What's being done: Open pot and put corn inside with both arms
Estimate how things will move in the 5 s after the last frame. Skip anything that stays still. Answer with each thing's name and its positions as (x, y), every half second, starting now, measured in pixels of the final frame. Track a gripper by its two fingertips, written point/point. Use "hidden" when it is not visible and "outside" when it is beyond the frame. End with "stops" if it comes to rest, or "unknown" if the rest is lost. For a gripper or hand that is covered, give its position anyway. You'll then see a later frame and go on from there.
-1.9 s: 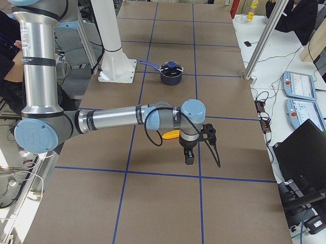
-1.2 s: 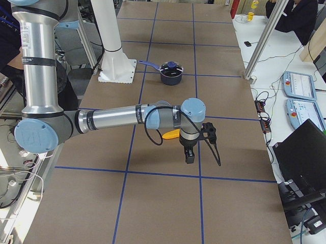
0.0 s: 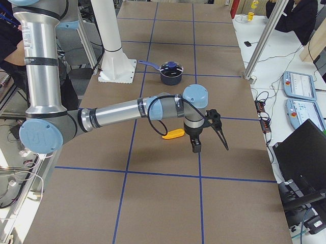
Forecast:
glass lid with blue knob: (172, 68) (172, 68) (172, 68) (172, 68) (172, 68) (172, 68) (172, 68) (171, 63) (171, 51) (171, 40) (172, 36)
robot's left gripper: outside (190, 12)/(185, 15) (184, 32)/(180, 35) (179, 47)/(174, 52) (175, 56)/(171, 62) (173, 62)/(170, 68) (173, 64)/(170, 70) (174, 63)/(172, 67) (172, 45)/(169, 49) (175, 30)/(171, 33) (176, 24)/(171, 26)

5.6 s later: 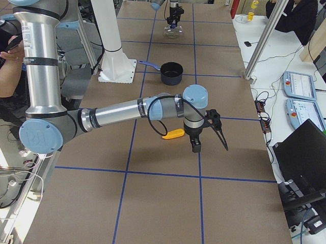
yellow corn cob: (173, 134) (173, 134) (173, 134) (173, 134) (173, 134) (173, 134) (179, 122) (182, 106) (178, 93) (174, 80) (172, 74)
robot's left gripper: (175, 29)/(170, 30) (177, 27)/(170, 29) (187, 9)/(182, 12) outside outside outside outside stops
robot's right gripper: (190, 134)/(195, 150) (191, 133)/(197, 149) (192, 126)/(198, 142) (187, 120)/(190, 134) (177, 123)/(179, 135) (175, 130)/(177, 140) (179, 124)/(181, 129) (189, 92)/(190, 97) (182, 67)/(182, 71) (176, 64)/(175, 71) (188, 63)/(187, 72)

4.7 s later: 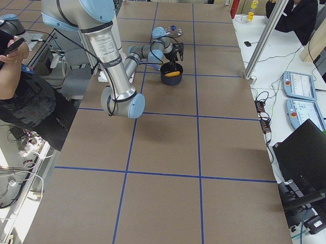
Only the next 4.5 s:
robot's left gripper: outside outside outside outside stops
robot's right gripper: (177, 62)/(177, 71) (198, 66)/(199, 76) (218, 93)/(222, 106) (211, 131)/(216, 147) (191, 157)/(194, 175) (186, 162)/(188, 180) (185, 163)/(187, 181) stops

